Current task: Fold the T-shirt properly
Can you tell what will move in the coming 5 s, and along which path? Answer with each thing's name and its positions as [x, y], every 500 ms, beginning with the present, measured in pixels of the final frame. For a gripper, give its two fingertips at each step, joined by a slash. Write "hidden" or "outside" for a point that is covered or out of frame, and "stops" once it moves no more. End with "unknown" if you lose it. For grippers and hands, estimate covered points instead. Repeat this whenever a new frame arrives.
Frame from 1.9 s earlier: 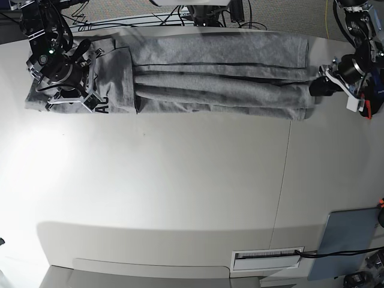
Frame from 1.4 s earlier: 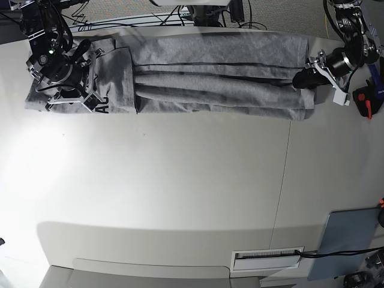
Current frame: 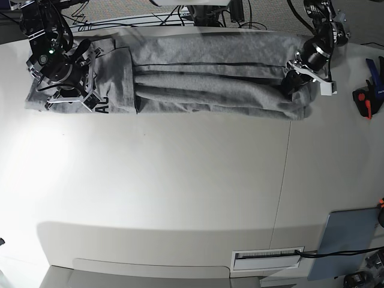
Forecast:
gray T-shirt with black lettering: [172, 75] [174, 76] [176, 78] [156, 78] [147, 76] stops
robot's left gripper: [288, 95]/[287, 96] [316, 103]/[315, 103] [286, 107]/[286, 108] [207, 104]/[206, 104] [171, 97]/[170, 97] [151, 106]/[140, 97] [184, 88]/[171, 82] [154, 81]/[140, 72] [126, 98]/[114, 85] [176, 99]/[163, 88] [178, 92]/[176, 90]
robot's right gripper: [91, 84]/[86, 89] [90, 84]/[85, 89] [91, 86]/[86, 91] [89, 88]/[84, 93] [66, 102]/[60, 106] [42, 112]/[36, 115] [29, 109]/[22, 111] stops

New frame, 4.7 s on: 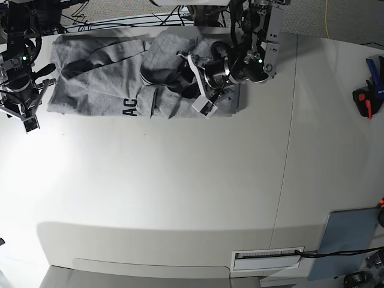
robot's left gripper: [182, 97]/[168, 86] [175, 91]/[174, 90] [168, 110]/[167, 109] [134, 98]/[133, 97] [124, 113]/[123, 112] [168, 96]/[168, 95] [181, 93]/[176, 88] [184, 95]/[179, 90] [203, 107]/[198, 103] stops
robot's right gripper: [28, 109]/[22, 111] [28, 109]/[22, 111] [28, 108]/[22, 110] [28, 107]/[22, 110] [28, 107]/[22, 110] [35, 101]/[28, 103] [53, 72]/[47, 76] [51, 76]/[37, 84] [58, 63]/[47, 64] [64, 73]/[55, 72] [87, 74]/[78, 75]

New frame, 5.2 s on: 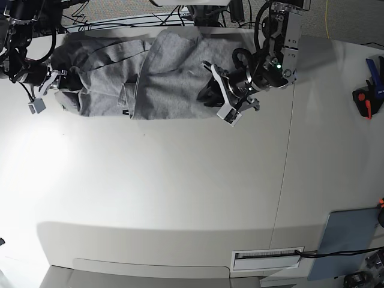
robot's right gripper: [85, 75]/[76, 76] [59, 80]/[51, 79] [62, 71]/[55, 69] [49, 76]/[41, 74] [61, 76]/[53, 75] [61, 78]/[52, 77] [60, 80]/[51, 79] [76, 79]/[67, 78] [70, 83]/[60, 82] [86, 80]/[78, 81] [71, 79]/[70, 79]

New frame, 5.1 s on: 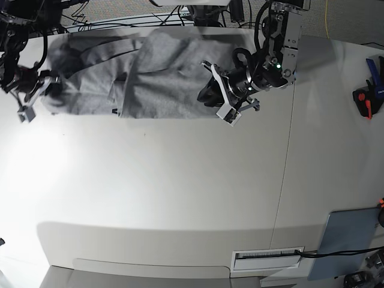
gray T-shirt with black lettering: [139, 76] [149, 76] [165, 75] [170, 75] [167, 77] [166, 77] [168, 76] [171, 76] [171, 76] [172, 77] [176, 83]
robot's left gripper: [205, 106]/[200, 102] [207, 103]/[201, 99] [214, 91]/[208, 87] [189, 82]/[184, 77] [187, 90]/[182, 85] [213, 107]/[207, 104] [244, 118]/[238, 116] [234, 111]/[229, 108] [219, 87]/[215, 84] [200, 62]/[198, 59] [207, 65]/[205, 63]
robot's right gripper: [62, 85]/[61, 85] [87, 96]/[86, 97] [130, 94]/[129, 95] [188, 91]/[186, 92] [194, 86]/[192, 87] [194, 80]/[193, 81] [212, 60]/[201, 72] [204, 63]/[191, 77] [118, 106]/[106, 113] [114, 114]/[113, 115] [158, 120]/[157, 121]

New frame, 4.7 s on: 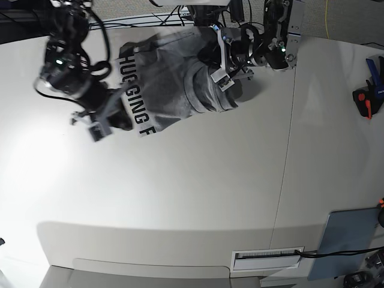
gray T-shirt with black lettering: [172, 77] [178, 87] [187, 99] [189, 101] [188, 101] [194, 105] stops
robot's left gripper: [205, 62]/[203, 60] [215, 84]/[213, 82] [224, 130]/[221, 128] [224, 150]/[222, 148] [232, 94]/[230, 93] [244, 123]/[241, 122] [237, 137]/[234, 136] [259, 115]/[256, 114] [288, 36]/[285, 35] outside outside
robot's right gripper: [133, 120]/[132, 120] [143, 117]/[143, 118] [137, 96]/[137, 96] [139, 96]/[139, 96] [117, 99]/[117, 99] [149, 83]/[149, 83] [143, 84]/[143, 84] [101, 83]/[101, 83] [78, 30]/[77, 31] outside outside

